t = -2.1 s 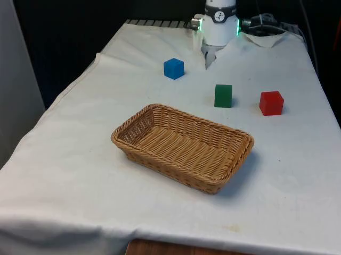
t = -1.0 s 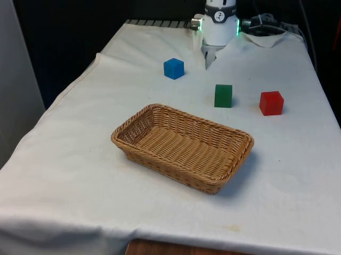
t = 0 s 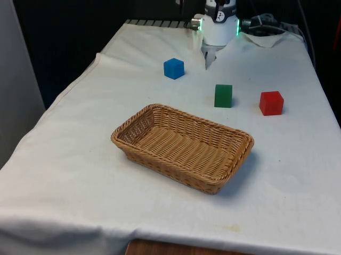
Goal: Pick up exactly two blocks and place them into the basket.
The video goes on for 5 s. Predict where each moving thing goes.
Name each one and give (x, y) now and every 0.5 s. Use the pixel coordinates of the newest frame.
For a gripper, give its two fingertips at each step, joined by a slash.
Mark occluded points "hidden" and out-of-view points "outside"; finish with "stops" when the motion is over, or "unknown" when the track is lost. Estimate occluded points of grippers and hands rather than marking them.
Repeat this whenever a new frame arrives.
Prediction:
black two-finger gripper: (181, 17)/(215, 19) (179, 24)/(212, 26) (177, 32)/(208, 34) (173, 39)/(204, 40) (171, 47)/(199, 46) (161, 46)/(189, 47) (161, 51)/(188, 53) (160, 55)/(187, 59) (159, 59)/(185, 63) (157, 61)/(183, 66) (157, 62)/(182, 68)

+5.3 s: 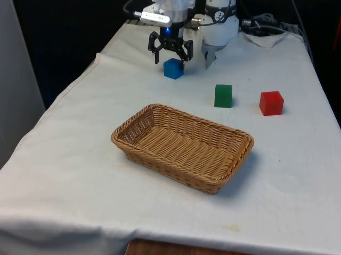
blue block: (174, 69) (171, 68) (170, 69) (168, 62) (162, 54) (158, 50) (157, 55) (156, 62) (156, 71) (156, 83) (161, 107)
black two-finger gripper: (157, 63)/(182, 69) (160, 64)/(178, 69) (163, 64)/(178, 70) (160, 57)/(176, 63) (153, 49)/(170, 55) (149, 46)/(168, 52) (147, 52)/(167, 57) (145, 60)/(166, 64) (144, 69)/(166, 74) (144, 81)/(167, 87) (149, 106)/(173, 111)

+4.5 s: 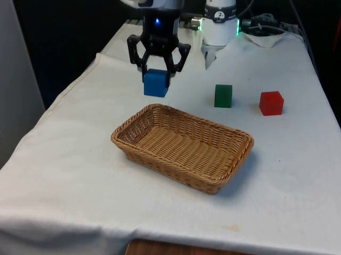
blue block: (156, 83) (161, 107) (161, 124) (162, 141) stops
black two-finger gripper: (144, 81)/(167, 87) (149, 106)/(173, 111) (147, 118)/(176, 124) (144, 131)/(178, 137) (140, 126)/(181, 132) (144, 101)/(184, 106) (150, 72)/(192, 75) (166, 63)/(206, 65) (182, 55)/(221, 56) (196, 58)/(233, 58) (206, 69)/(241, 70)

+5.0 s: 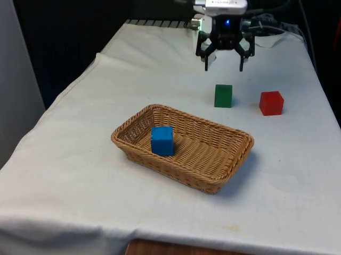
green block: (223, 96) (223, 96) (223, 96) (223, 96) (222, 96) (223, 93) (224, 85) (221, 78) (214, 79) (211, 92) (210, 112)
black two-finger gripper: (206, 70)/(241, 71) (208, 80)/(242, 81) (209, 88)/(242, 89) (209, 92)/(239, 93) (212, 97)/(234, 99) (213, 96)/(233, 98) (214, 88)/(235, 90) (210, 82)/(232, 83) (202, 83)/(226, 85) (199, 96)/(223, 99) (198, 115)/(223, 118)

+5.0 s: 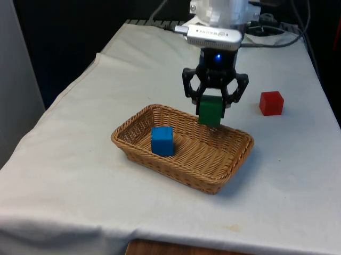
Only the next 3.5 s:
green block: (210, 110) (209, 126) (208, 139) (207, 141) (206, 143) stops
black two-finger gripper: (198, 114)/(223, 117) (196, 129)/(221, 133) (194, 139)/(221, 143) (191, 130)/(225, 134) (189, 120)/(229, 125) (189, 104)/(231, 108) (191, 84)/(233, 87) (193, 67)/(234, 70)

